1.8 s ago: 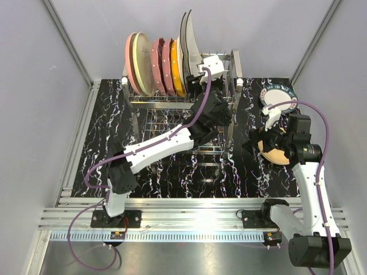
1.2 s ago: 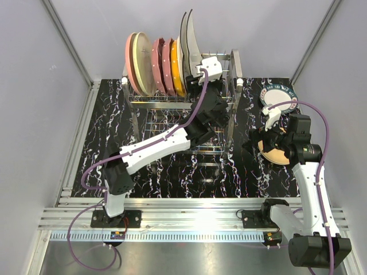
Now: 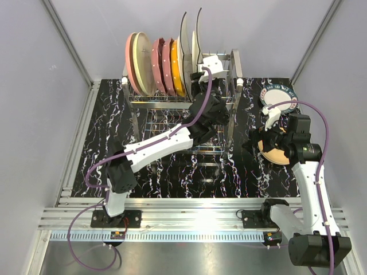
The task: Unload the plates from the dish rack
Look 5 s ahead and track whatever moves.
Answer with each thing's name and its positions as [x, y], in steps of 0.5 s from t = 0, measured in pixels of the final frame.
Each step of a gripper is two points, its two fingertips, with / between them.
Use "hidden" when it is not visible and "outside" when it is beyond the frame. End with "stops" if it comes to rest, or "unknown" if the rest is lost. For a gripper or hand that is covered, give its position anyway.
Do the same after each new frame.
white square plate with black rim: [197, 52] [202, 52] [206, 52] [208, 52] [209, 53] [211, 52] [221, 46] [239, 49] [239, 53] [216, 62] [174, 62]
robot's left gripper: [192, 75]/[197, 73] [196, 73]/[199, 72] [198, 68]/[201, 68] [200, 66]/[203, 65] [207, 61]/[209, 61] [208, 60]/[211, 60] [217, 57]/[220, 58] [234, 65]/[236, 66] [232, 69]/[235, 69] [203, 81]/[206, 82] [146, 77]/[148, 77]
robot's right gripper: [243, 145]/[259, 136] [243, 145]/[259, 136] [244, 145]/[259, 136] [243, 145]/[259, 136] [243, 145]/[259, 136] [243, 145]/[259, 136] [243, 145]/[259, 137] [243, 145]/[259, 137] [244, 145]/[260, 137] [246, 144]/[262, 133] [249, 139]/[266, 128]

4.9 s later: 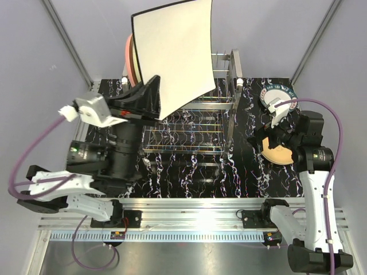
white square plate with black rim: [174, 57] [175, 78] [193, 80] [192, 63] [184, 41] [157, 13] [119, 4] [90, 27] [82, 50] [89, 70] [93, 87]
robot's left gripper: [153, 75]/[156, 75] [146, 88]/[149, 89] [169, 100]/[171, 101] [171, 87]/[173, 88] [151, 42]/[153, 43] outside outside [74, 34]/[74, 32] [73, 59]/[74, 57] [82, 78]/[82, 77] [87, 96]/[88, 94]
robot's right gripper: [249, 138]/[266, 127] [248, 139]/[266, 128] [248, 141]/[266, 128] [248, 142]/[265, 130] [246, 145]/[263, 134] [245, 146]/[261, 135] stops

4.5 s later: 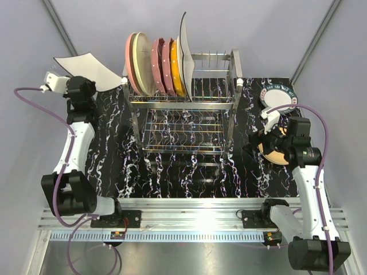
white square plate with black rim: [90, 72] [93, 89] [101, 99] [105, 107] [108, 110] [110, 109] [114, 108] stops
robot's left gripper: [82, 80]/[83, 78] [88, 97]/[88, 95] [96, 107]/[97, 105] [103, 116]/[103, 114] [105, 119]/[105, 118] [108, 125]/[108, 119] [112, 129]/[112, 117] [114, 122]/[116, 106] [112, 127]/[116, 110] [100, 129]/[107, 112] [85, 129]/[97, 113]

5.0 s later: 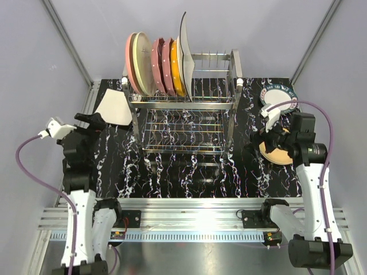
white square plate with black rim: [185, 58] [185, 58] [185, 58] [185, 58] [185, 58] [187, 57] [191, 56] [194, 55] [192, 49] [192, 39] [196, 36]
robot's left gripper: [85, 129]/[97, 113] [95, 127]/[115, 122] [96, 131]/[117, 128] [96, 133]/[116, 129] [96, 133]/[116, 129] [95, 133]/[116, 129] [95, 133]/[116, 129] [95, 133]/[116, 129] [96, 133]/[117, 130] [99, 133]/[120, 130] [102, 131]/[122, 130]
robot's right gripper: [245, 146]/[260, 134] [246, 119]/[261, 103] [213, 109]/[223, 90] [172, 90]/[191, 73] [174, 68]/[197, 60] [178, 64]/[197, 59] [185, 61]/[193, 59] [191, 59]/[192, 59] [190, 52]/[191, 52] [191, 38]/[191, 38] [193, 40]/[193, 40]

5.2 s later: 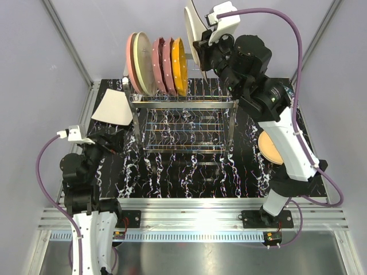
white square plate with black rim: [198, 36] [209, 32] [214, 34] [229, 39] [238, 48] [235, 52] [233, 52] [228, 55] [224, 58] [204, 49] [168, 31]
robot's left gripper: [104, 131]/[123, 129] [107, 122]/[122, 121] [119, 108]/[126, 107] [169, 88]/[177, 88] [197, 72]/[211, 69] [212, 65]/[226, 63] [217, 62]/[218, 61] [211, 65]/[212, 64] [206, 67]/[207, 67] [188, 60]/[189, 60] [155, 41]/[156, 40]
robot's right gripper: [197, 40]/[197, 40] [211, 46]/[211, 46] [213, 54]/[213, 54] [231, 60]/[231, 60] [240, 74]/[240, 74] [234, 82]/[234, 81] [234, 80]/[234, 80] [225, 86]/[230, 79] [231, 91]/[241, 80] [246, 104]/[256, 92] [250, 110]/[261, 93]

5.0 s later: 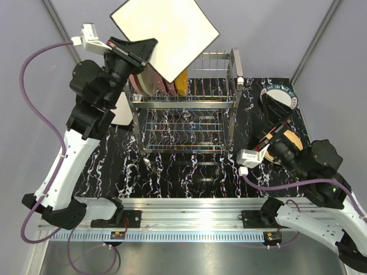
white square plate with black rim: [165, 30] [120, 17] [75, 20] [68, 39] [76, 56] [88, 76] [96, 87] [99, 93] [107, 101] [109, 102] [110, 102]
robot's left gripper: [152, 39]/[152, 38] [109, 28]/[109, 27] [72, 34]/[72, 33] [63, 51]/[63, 50] [75, 72]/[75, 71] [85, 87]/[86, 86] [95, 100]/[95, 99] [97, 102]/[97, 101] [106, 110]/[107, 109] stops
robot's right gripper: [250, 110]/[261, 93] [249, 116]/[261, 96] [252, 118]/[268, 96] [258, 118]/[279, 96] [259, 112]/[282, 94] [252, 125]/[270, 107] [238, 148]/[251, 131] [231, 152]/[243, 137] stops

